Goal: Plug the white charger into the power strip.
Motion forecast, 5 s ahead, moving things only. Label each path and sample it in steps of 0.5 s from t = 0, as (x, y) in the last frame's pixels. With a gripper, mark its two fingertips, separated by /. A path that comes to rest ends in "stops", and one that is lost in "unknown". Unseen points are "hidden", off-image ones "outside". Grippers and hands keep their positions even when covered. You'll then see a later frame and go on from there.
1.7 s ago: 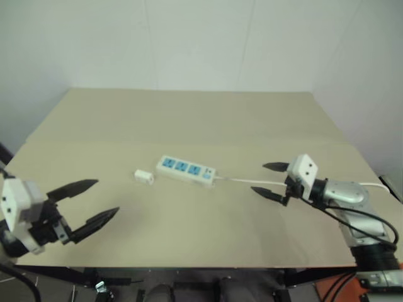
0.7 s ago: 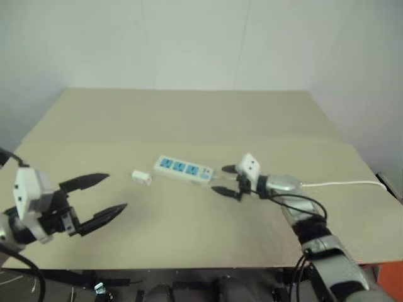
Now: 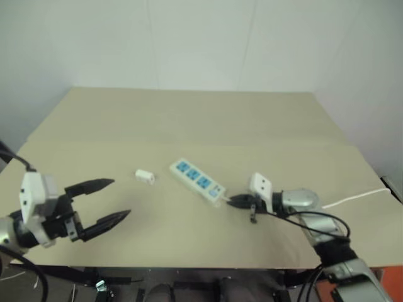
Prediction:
white power strip with blue sockets: (198, 182) (192, 180) (186, 178) (182, 177) (183, 175) (183, 176) (181, 177) (181, 178) (180, 180) (188, 188) (188, 195)
left gripper: (115, 181)/(132, 210) (118, 182)/(133, 212) (121, 183)/(135, 213) (122, 184)/(136, 214) (122, 185)/(136, 215) (123, 185)/(136, 216) (123, 185)/(137, 216) (123, 184)/(137, 216) (123, 184)/(136, 216) (120, 177)/(131, 209) (114, 161)/(119, 193)
right gripper: (229, 198)/(226, 203) (223, 191)/(217, 201) (217, 184)/(207, 199) (212, 174)/(200, 193) (208, 164)/(197, 183) (202, 168)/(192, 187) (198, 171)/(188, 191) (198, 173)/(189, 192) (197, 174)/(189, 192) (205, 180)/(198, 200) (205, 185)/(200, 207)

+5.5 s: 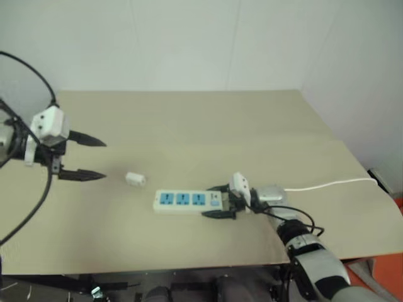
white power strip with blue sockets: (188, 202) (191, 197) (192, 194) (193, 193) (194, 192) (195, 192) (196, 191) (196, 191) (195, 193) (192, 195) (191, 196)
white charger: (136, 179) (139, 178) (141, 177) (143, 177) (144, 176) (145, 176) (145, 176) (150, 165) (168, 146) (186, 158) (194, 174)
left gripper: (107, 145)/(106, 176) (120, 151)/(114, 177) (134, 155)/(120, 177) (141, 160)/(128, 181) (148, 165)/(135, 185) (153, 169)/(141, 189) (153, 171)/(146, 188) (155, 162)/(153, 174) (174, 142)/(174, 154) (194, 151)/(196, 163) (202, 166)/(204, 178)
right gripper: (205, 190)/(201, 213) (208, 186)/(203, 208) (209, 184)/(204, 206) (210, 184)/(205, 205) (211, 183)/(206, 204) (213, 182)/(207, 204) (213, 182)/(207, 203) (213, 182)/(207, 203) (212, 184)/(206, 205) (209, 185)/(204, 207) (208, 186)/(203, 207)

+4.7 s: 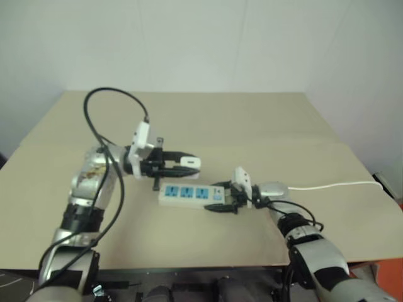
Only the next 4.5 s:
white charger: (190, 167) (197, 179) (201, 186) (202, 186) (202, 187) (203, 188) (203, 190) (200, 192) stops
left gripper: (198, 158)/(200, 171) (204, 171)/(207, 182) (208, 178)/(210, 188) (207, 178)/(210, 188) (208, 179)/(210, 189) (209, 180)/(211, 191) (209, 182)/(211, 192) (205, 185)/(208, 195) (196, 184)/(197, 205) (165, 184)/(161, 213)

